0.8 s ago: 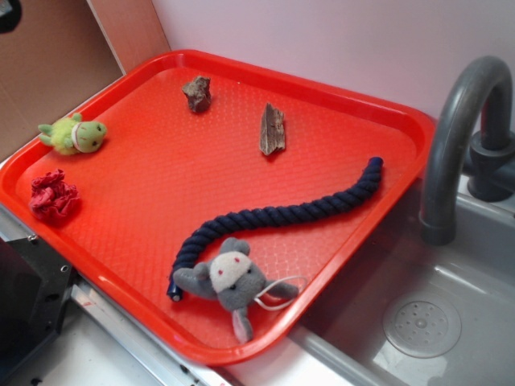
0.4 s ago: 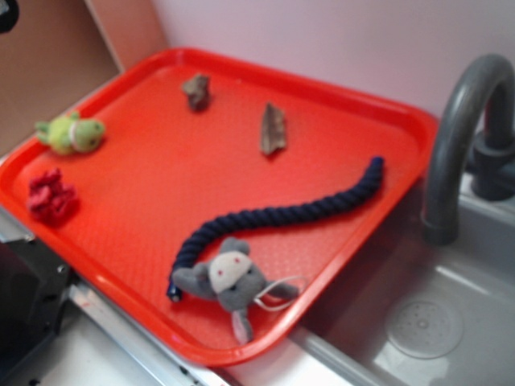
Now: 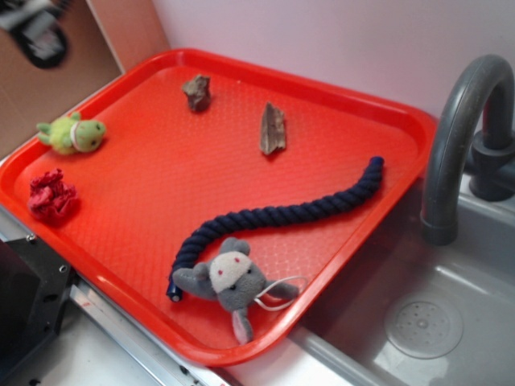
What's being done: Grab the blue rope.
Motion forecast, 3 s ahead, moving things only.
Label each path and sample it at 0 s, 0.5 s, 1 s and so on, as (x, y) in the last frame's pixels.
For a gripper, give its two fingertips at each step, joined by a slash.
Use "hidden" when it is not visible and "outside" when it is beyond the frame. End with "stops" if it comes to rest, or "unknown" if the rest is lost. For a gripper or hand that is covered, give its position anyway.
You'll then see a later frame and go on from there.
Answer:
blue rope: (272, 216) (272, 216) (272, 216) (272, 216) (273, 214) (272, 210) (228, 167)
robot's right gripper: (25, 37)/(57, 67) (161, 99)/(190, 141) (230, 155)/(262, 196) (260, 191)/(288, 234) (270, 205)/(294, 242) (281, 221)/(292, 241) (231, 154)/(244, 167)

